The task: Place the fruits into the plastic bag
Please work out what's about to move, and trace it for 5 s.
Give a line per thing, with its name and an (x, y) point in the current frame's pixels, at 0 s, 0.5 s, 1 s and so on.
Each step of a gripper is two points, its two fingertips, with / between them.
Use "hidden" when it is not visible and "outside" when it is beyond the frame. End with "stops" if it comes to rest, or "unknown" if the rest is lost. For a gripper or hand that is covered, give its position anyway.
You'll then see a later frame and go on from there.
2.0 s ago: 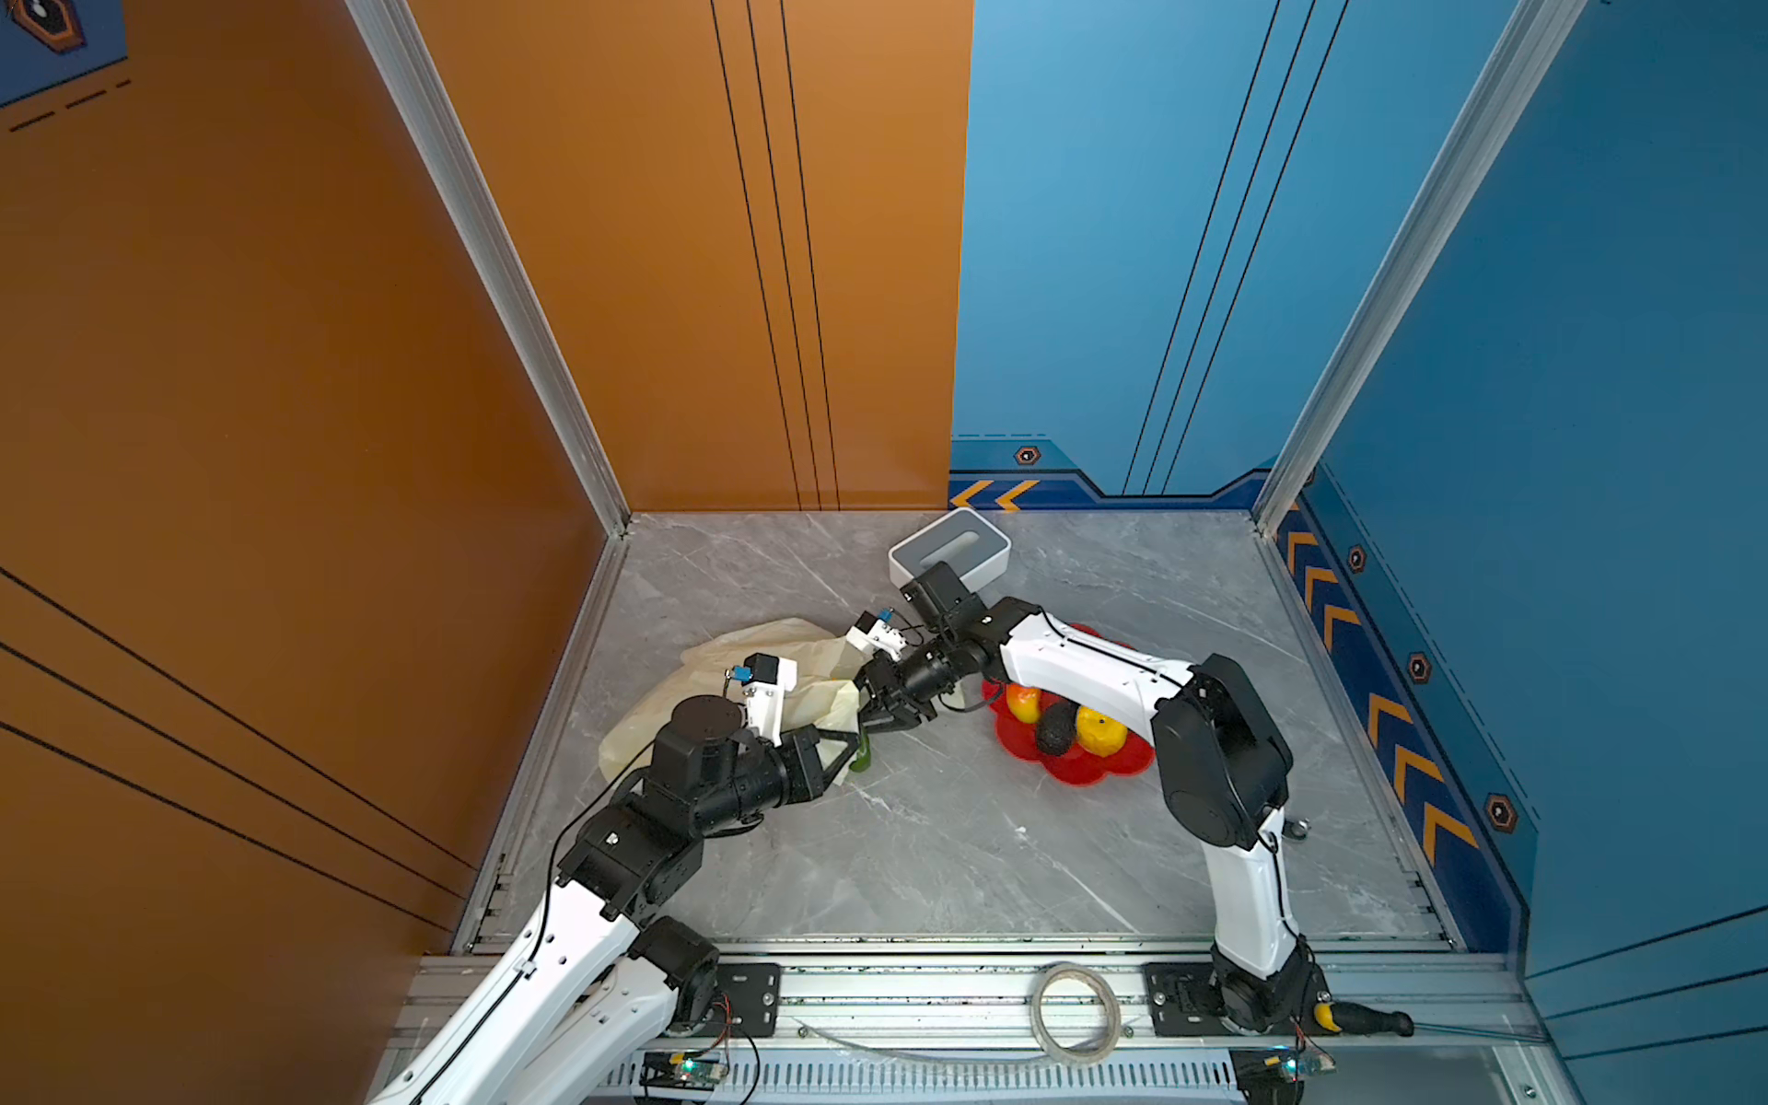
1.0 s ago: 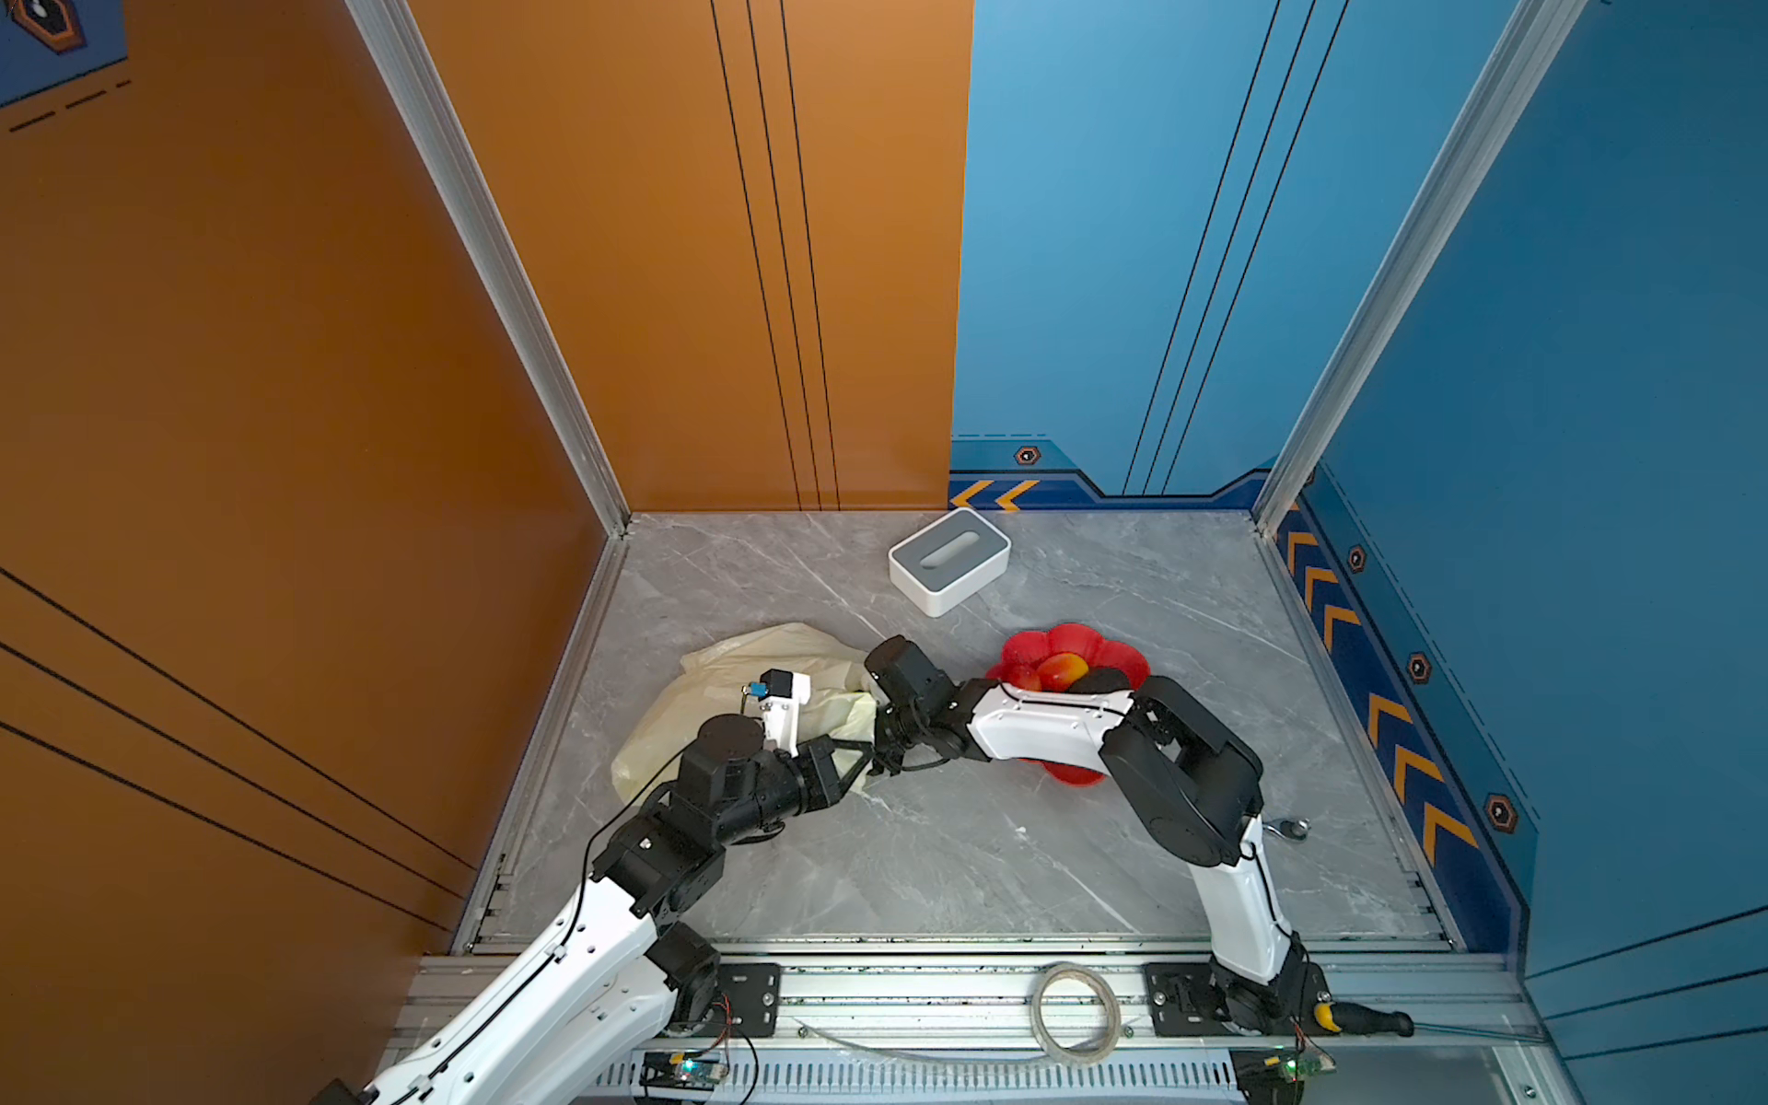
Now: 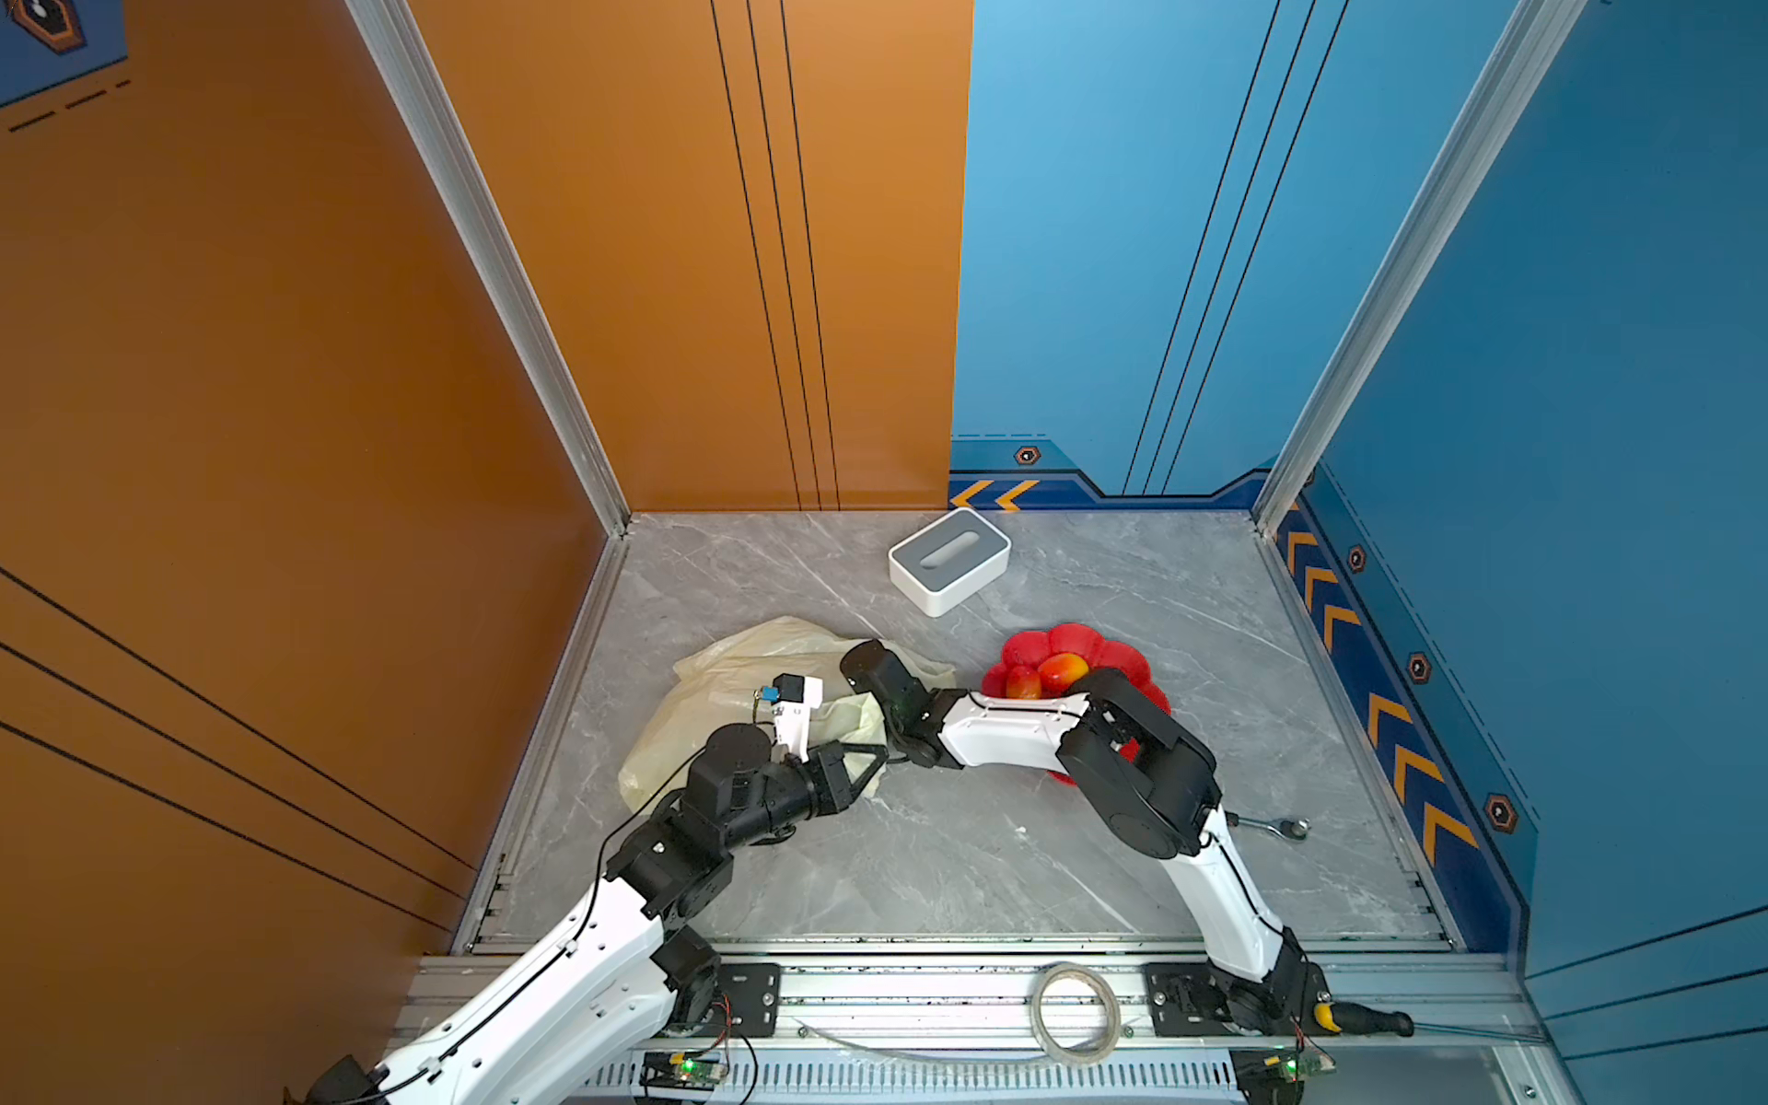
robot's right gripper: (779, 724)/(793, 741) (778, 722)/(802, 750) (782, 721)/(813, 753) (791, 720)/(823, 751) (818, 706)/(850, 736) (864, 712)/(899, 740) (940, 724)/(985, 740) (995, 726)/(1049, 730) (1047, 728)/(1111, 720) (1095, 720)/(1174, 721) (1086, 716)/(1160, 724)

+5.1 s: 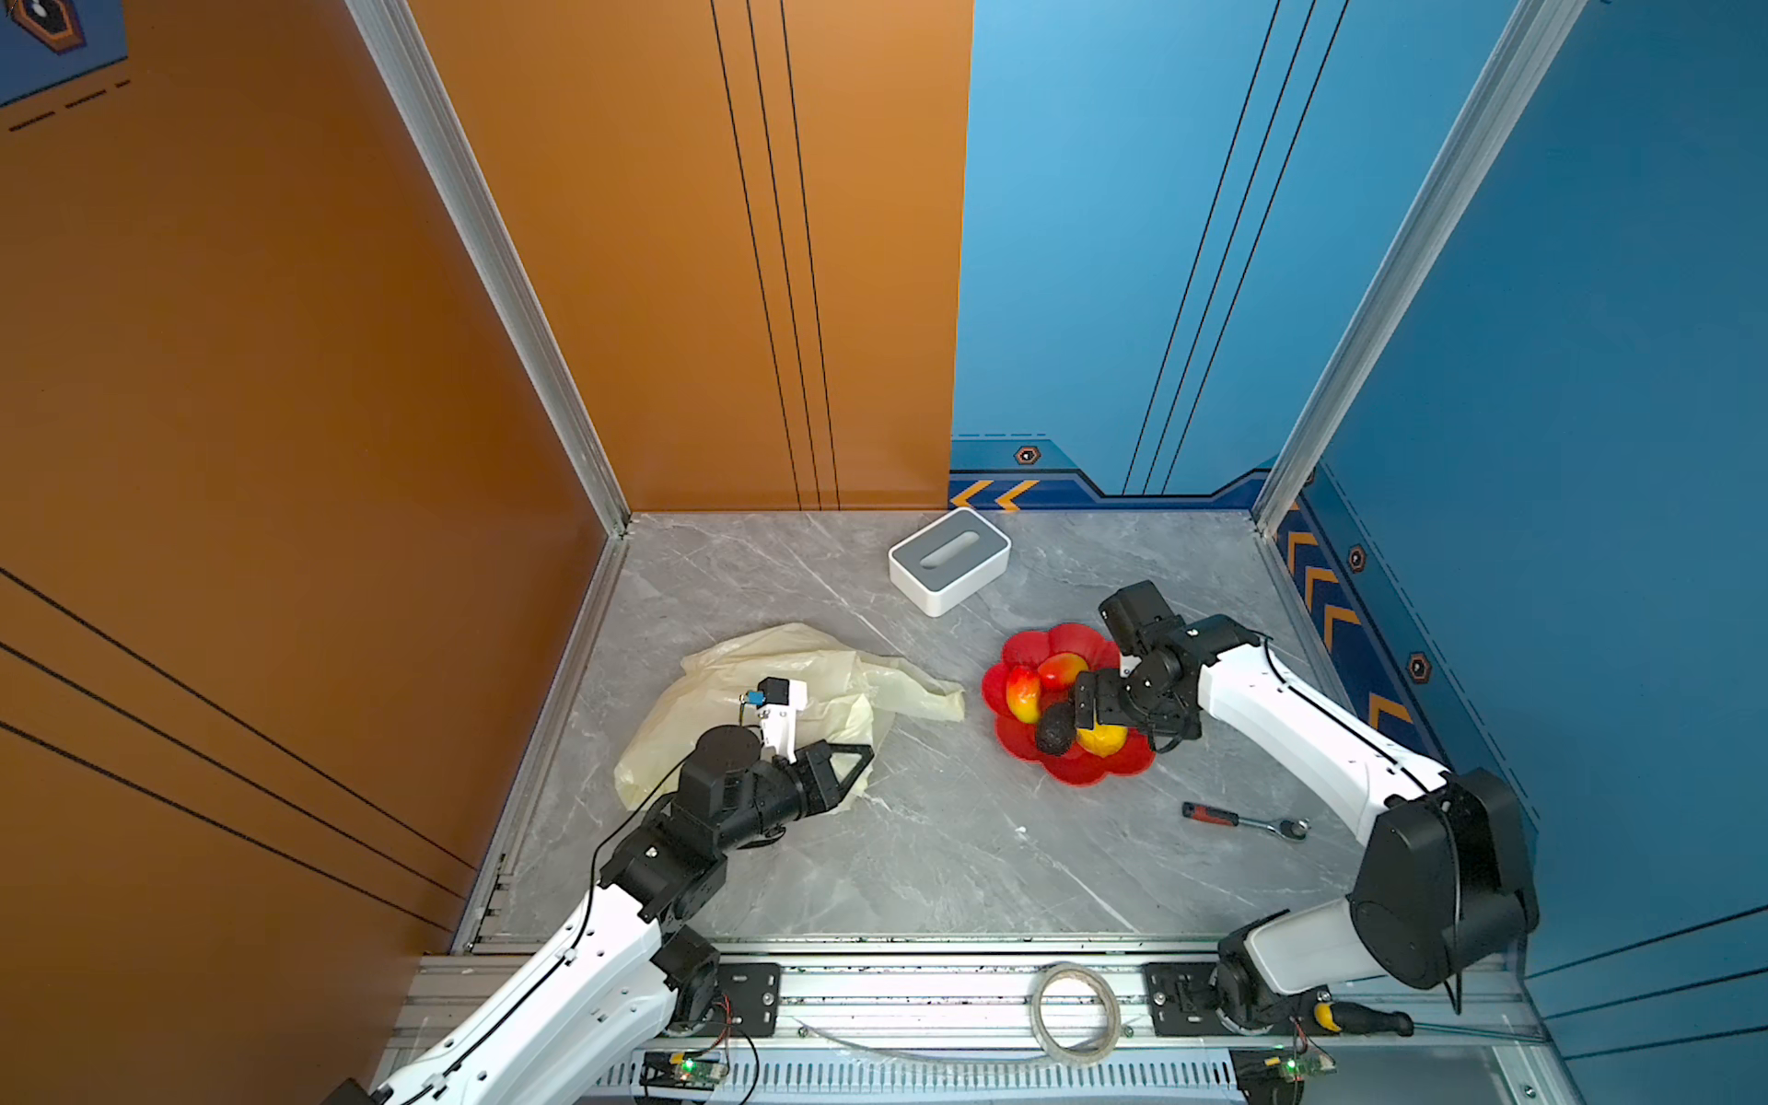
round yellow fruit: (1100, 732) (1100, 732) (1102, 732) (1104, 732) (1108, 734) (1108, 732) (1111, 720) (1122, 669) (1122, 603) (1069, 586) (995, 591)
robot's right gripper: (1084, 717)/(1157, 725) (1077, 718)/(1148, 729) (1079, 721)/(1148, 730) (1085, 723)/(1149, 729) (1082, 733)/(1140, 736) (1088, 735)/(1131, 736) (1091, 722)/(1133, 723) (1104, 666)/(1147, 669) (1113, 612)/(1156, 619) (1060, 558)/(1087, 573) (974, 571)/(991, 590)

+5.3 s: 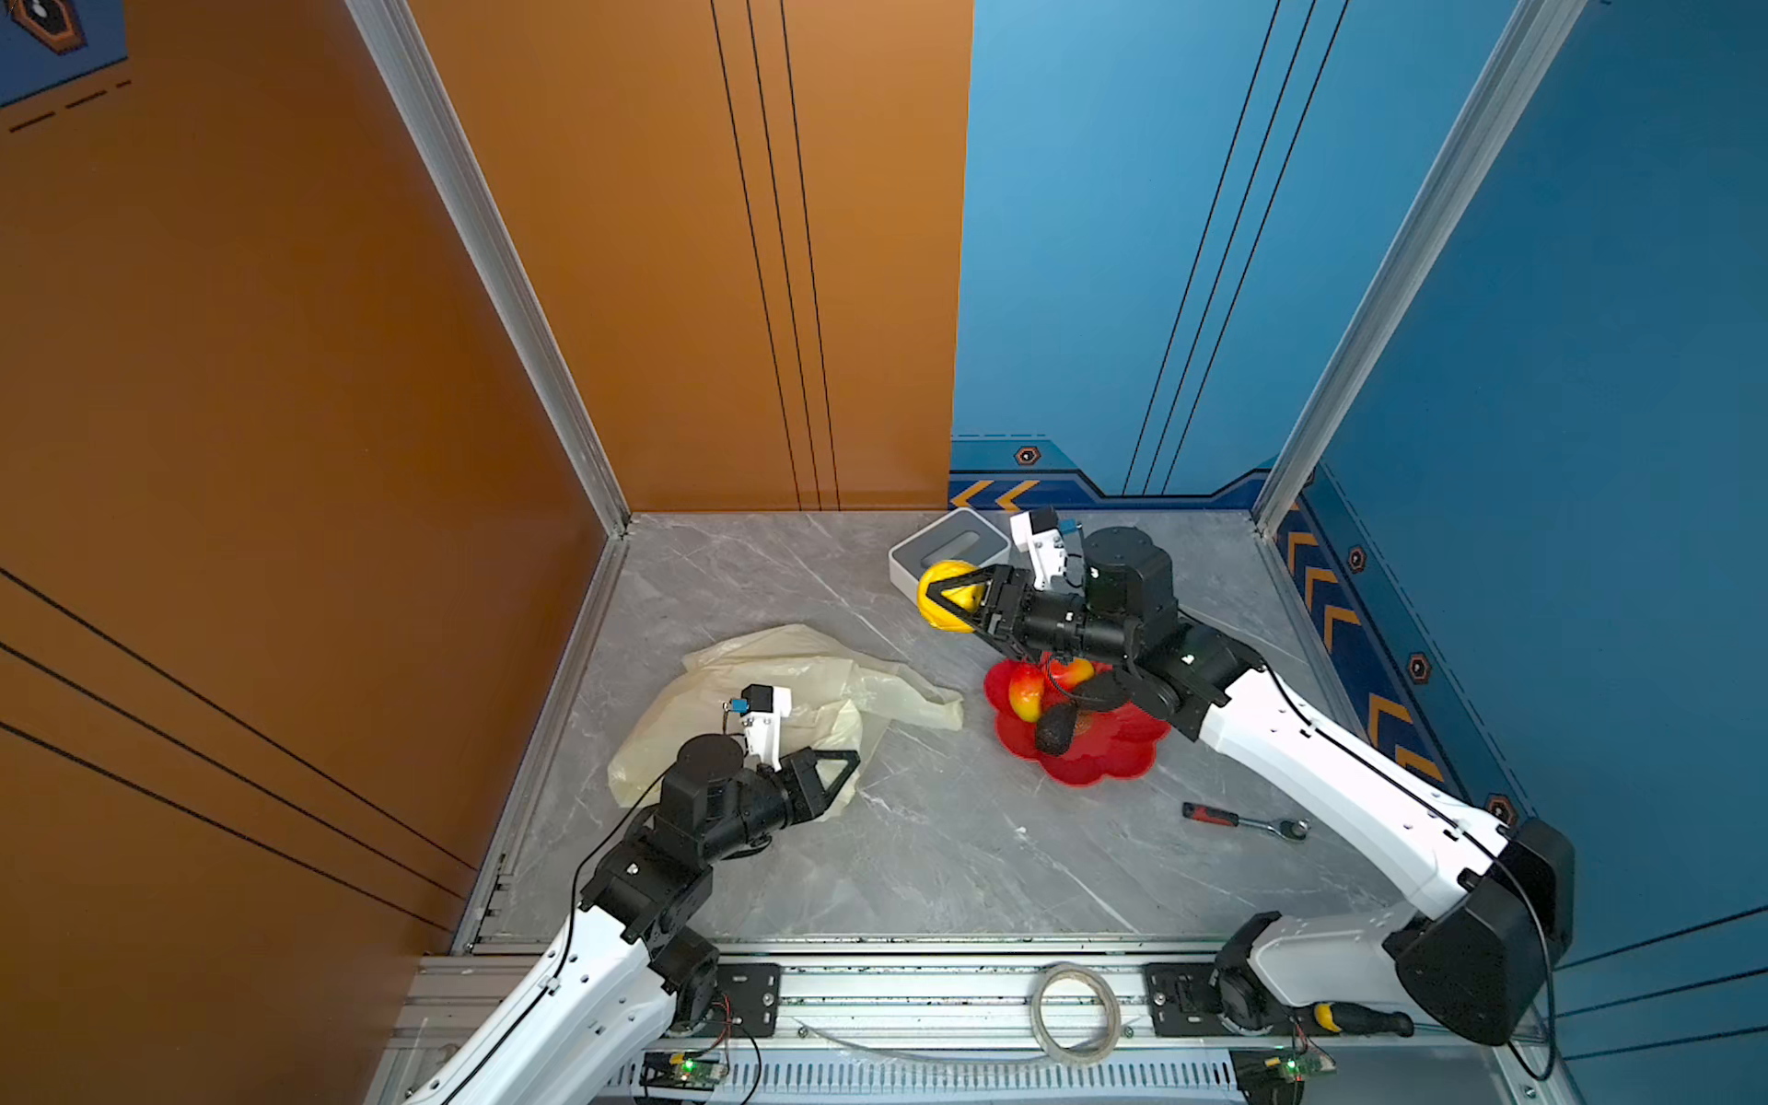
round yellow fruit: (950, 594) (908, 641) (881, 688) (865, 754) hidden hidden hidden hidden hidden hidden hidden
robot's left gripper: (856, 757)/(857, 757) (854, 755)/(855, 755) (847, 747)/(847, 747) (849, 744)/(850, 743) (855, 746)/(856, 745) (867, 742)/(868, 742) (905, 753)/(906, 753) (905, 740)/(906, 741) (867, 739)/(868, 739) stops
robot's right gripper: (933, 593)/(951, 611) (895, 633)/(915, 652) (867, 687)/(888, 706) (832, 745)/(853, 764) (796, 762)/(818, 782) (763, 762)/(786, 781) (763, 699)/(782, 719) (810, 650)/(827, 671) (752, 714)/(774, 730) (730, 742)/(757, 757) (732, 773)/(768, 784)

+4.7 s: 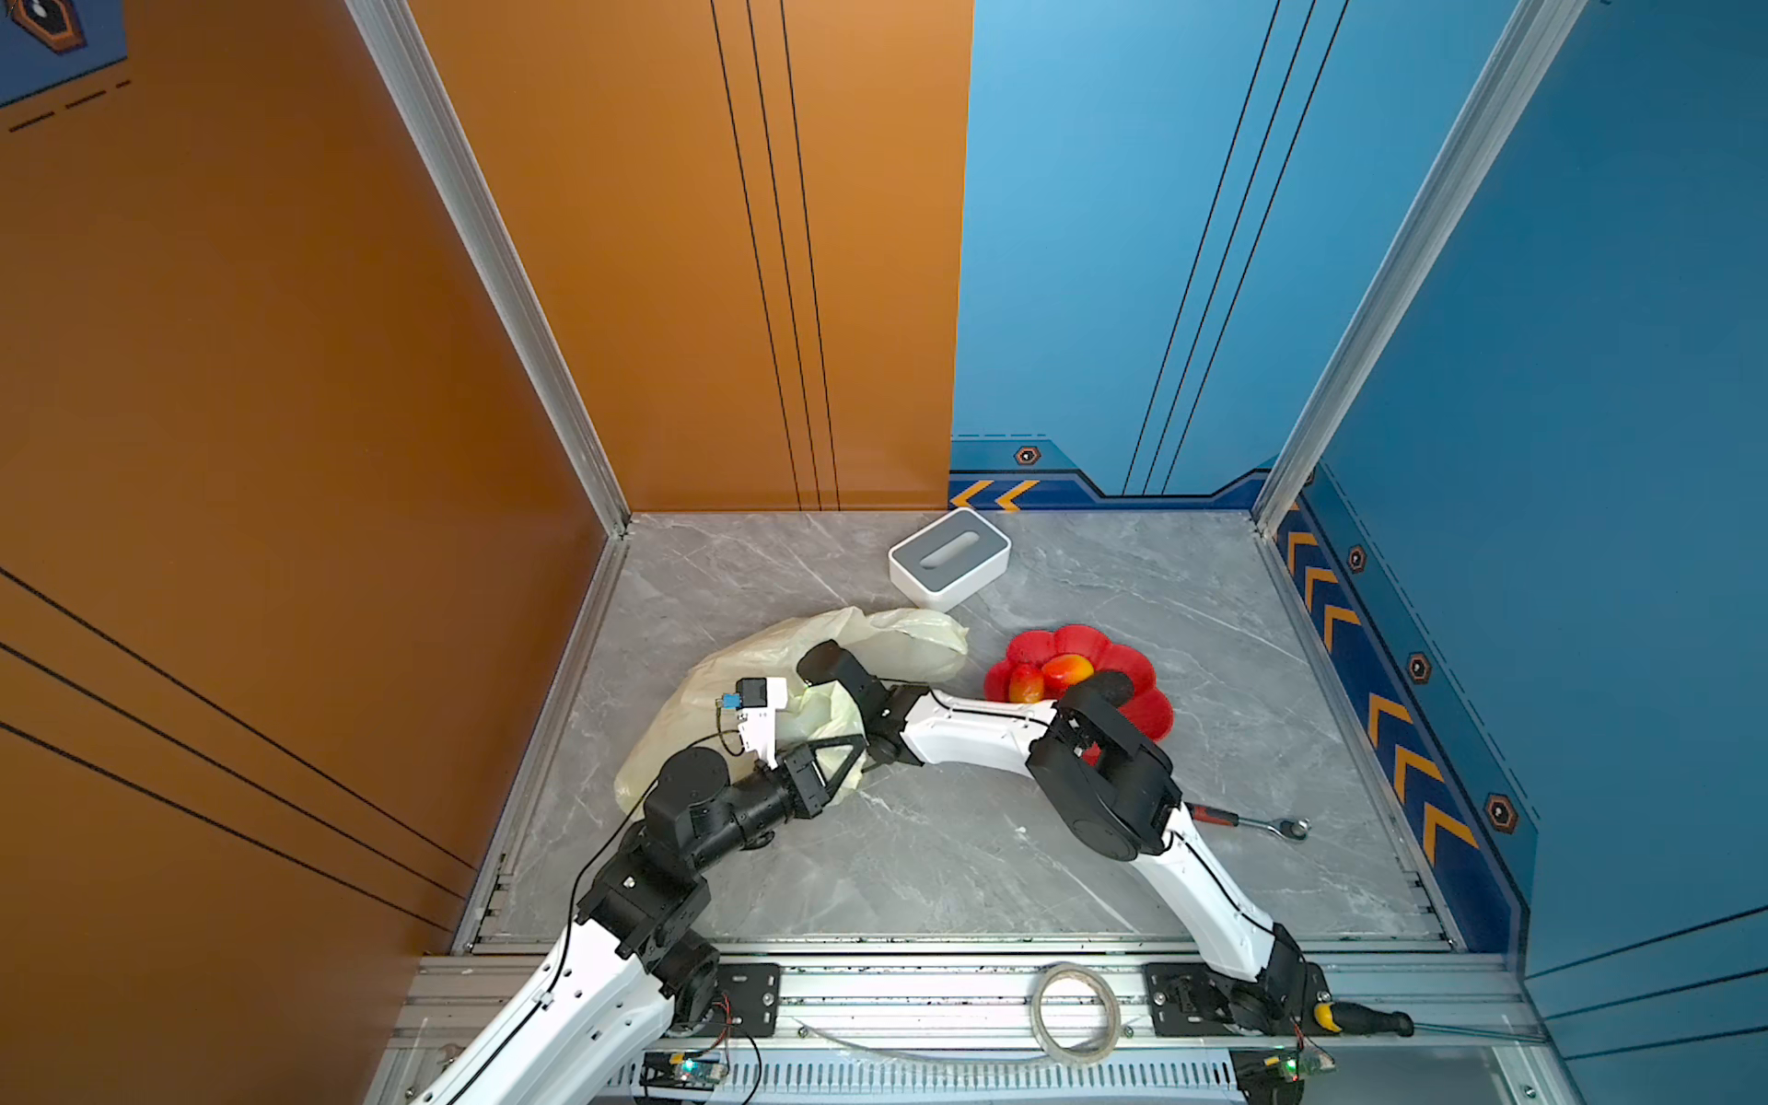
robot's left gripper: (863, 741)/(864, 741) (862, 744)/(862, 744) (855, 743)/(855, 743) (841, 744)/(841, 744) (837, 747)/(838, 747) (836, 749)/(837, 749) (839, 751)/(840, 751) (838, 751)/(839, 750) (825, 756)/(826, 755) (817, 763)/(818, 763) (816, 771)/(817, 771)
robot's right gripper: (727, 757)/(757, 770) (726, 774)/(776, 788) (739, 774)/(791, 786) (798, 781)/(859, 777) (845, 780)/(909, 763) (887, 758)/(952, 729) (932, 716)/(1001, 678) (1084, 640)/(1165, 639) (1121, 665)/(1185, 698) (1107, 692)/(1163, 731) (1078, 715)/(1131, 748)

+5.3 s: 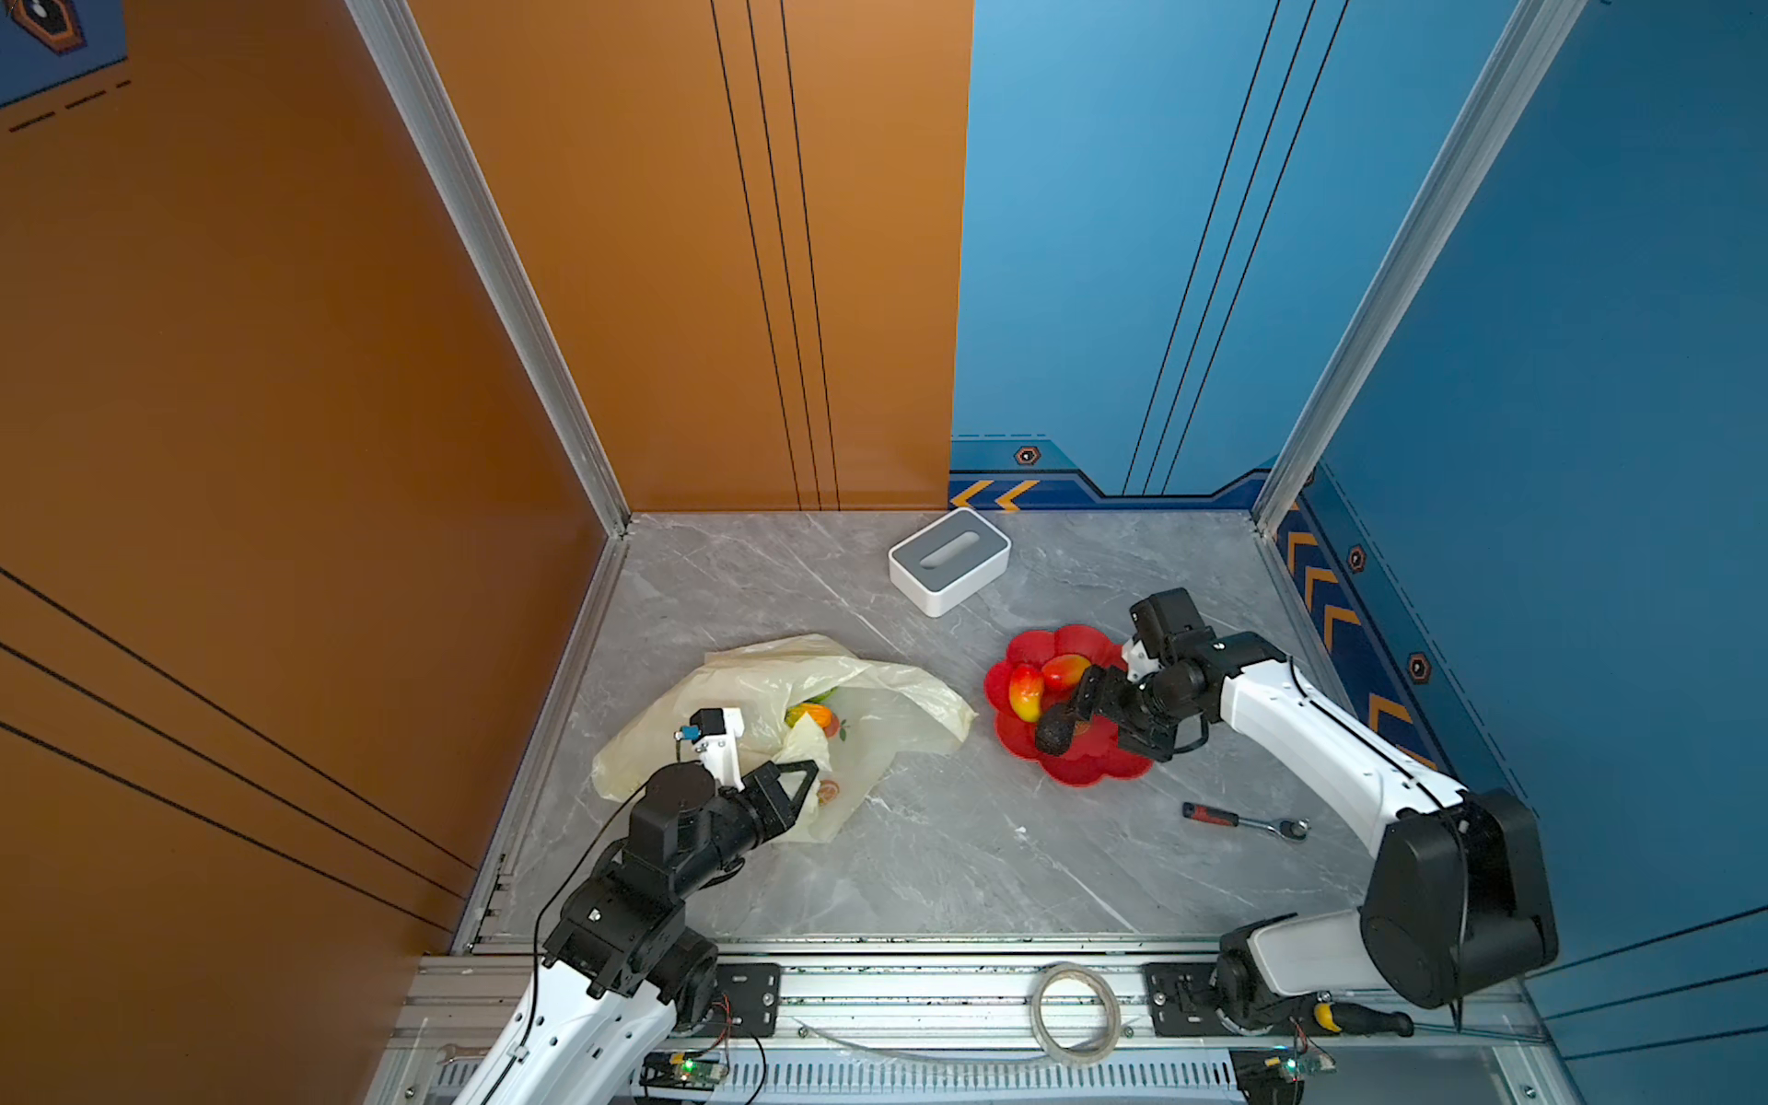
dark avocado: (1055, 729) (1055, 729) (1055, 729) (1055, 729) (1055, 729) (1073, 707) (1097, 684) (1107, 622) (1054, 618) (987, 631) (912, 663)
robot's right gripper: (1065, 714)/(1117, 744) (1049, 717)/(1096, 740) (1037, 722)/(1081, 742) (1037, 724)/(1070, 739) (1039, 724)/(1069, 737) (1057, 696)/(1086, 710) (1084, 665)/(1112, 679) (1090, 610)/(1115, 622) (1059, 576)/(1082, 580) (980, 605)/(1004, 591) (893, 682)/(918, 650)

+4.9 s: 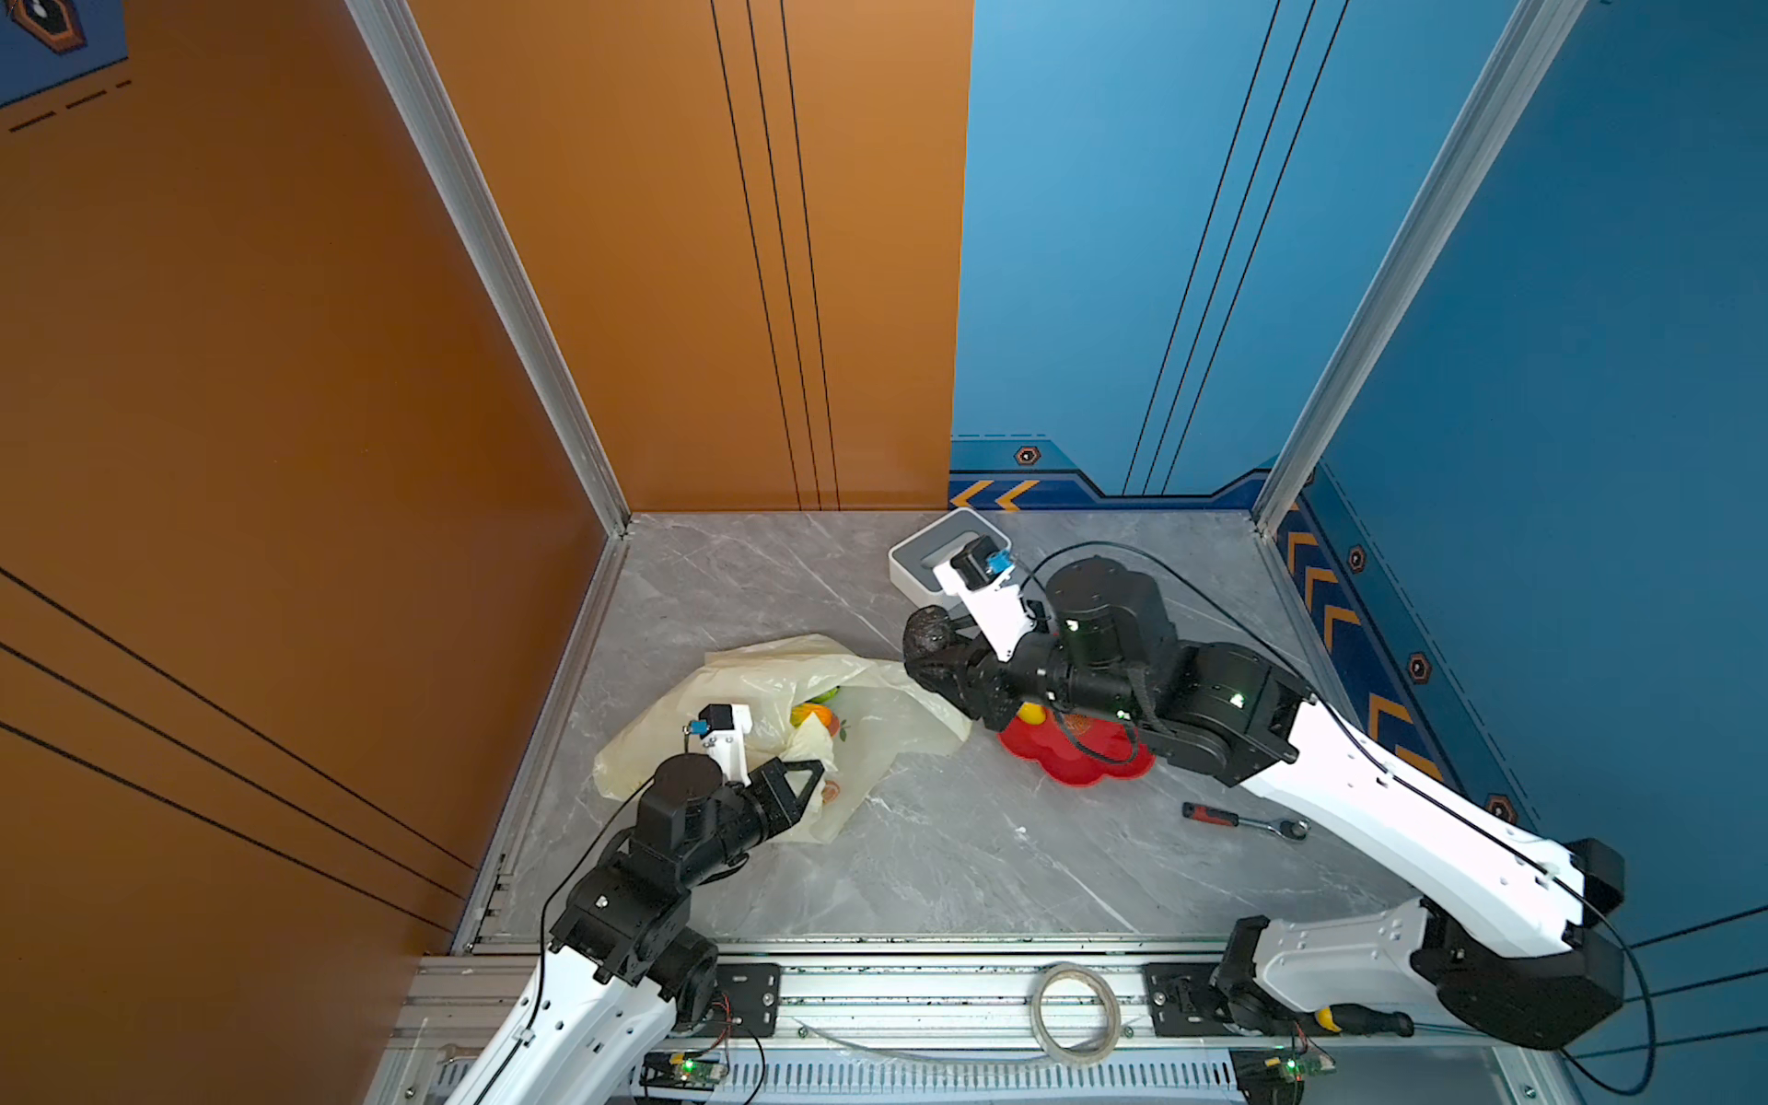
pale yellow plastic bag: (779, 729) (779, 729) (776, 729) (758, 727) (740, 724) (733, 720) (725, 717) (718, 715) stops
dark avocado: (934, 641) hidden hidden hidden (834, 757) (834, 740) hidden hidden hidden hidden hidden
robot's right gripper: (912, 662)/(938, 635) (855, 751)/(874, 713) (861, 779)/(877, 744) (865, 787)/(886, 761) (791, 768)/(814, 757) (757, 744)/(774, 751) (726, 722)/(740, 734) (712, 731)/(729, 742) (705, 747)/(739, 760) (709, 772)/(757, 781) (712, 769)/(763, 773)

